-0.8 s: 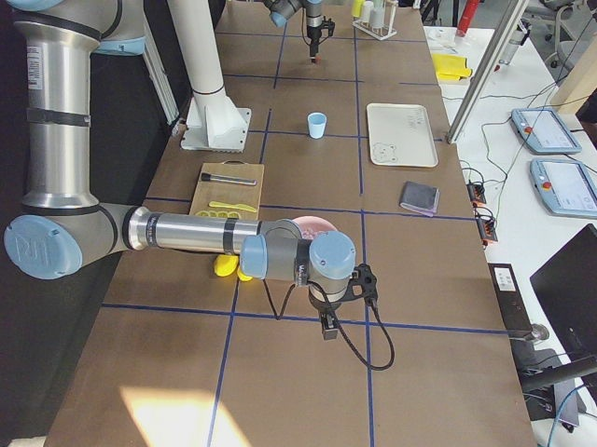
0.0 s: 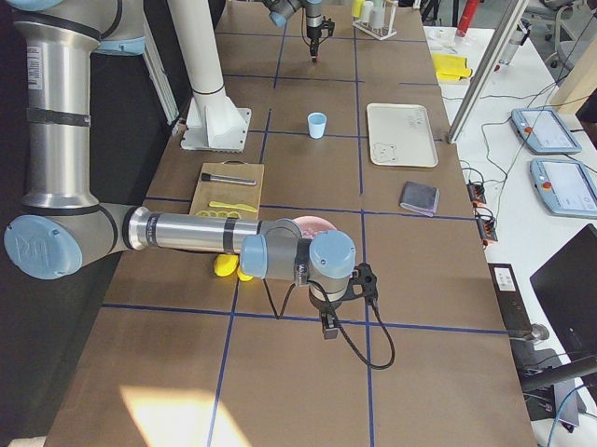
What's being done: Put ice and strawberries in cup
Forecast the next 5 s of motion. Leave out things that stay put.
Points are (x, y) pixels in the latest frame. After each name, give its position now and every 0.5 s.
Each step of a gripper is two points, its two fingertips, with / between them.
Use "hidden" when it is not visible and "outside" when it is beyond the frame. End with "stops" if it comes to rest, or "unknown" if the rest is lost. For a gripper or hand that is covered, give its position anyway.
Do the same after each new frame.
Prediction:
red strawberry: (314, 61) (314, 53) (314, 45) (313, 37) (311, 55) hidden hidden hidden hidden hidden hidden
robot's left gripper: (314, 59)/(313, 63) (313, 56)/(312, 59) (312, 42)/(311, 44) (312, 32)/(311, 35) (307, 57)/(306, 60) (315, 86)/(315, 90) (322, 112)/(322, 117) (319, 115)/(319, 120) (318, 113)/(319, 121) (317, 105)/(317, 118) (324, 71)/(320, 83)

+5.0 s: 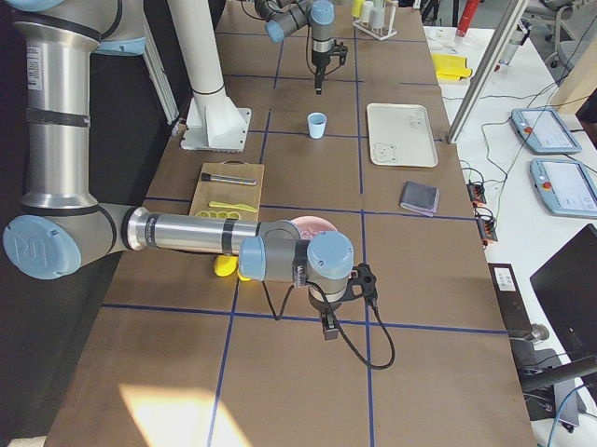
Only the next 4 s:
robot's left gripper: (323, 72)/(319, 84) (339, 29)/(334, 40) outside/(336, 8) outside outside outside stops
robot's right gripper: (321, 296)/(327, 330) (322, 295)/(329, 329) (327, 289)/(334, 323) (328, 288)/(336, 321) (326, 292)/(333, 326) (326, 298)/(334, 332) (328, 297)/(336, 331) (326, 297)/(334, 331) (320, 299)/(327, 333)

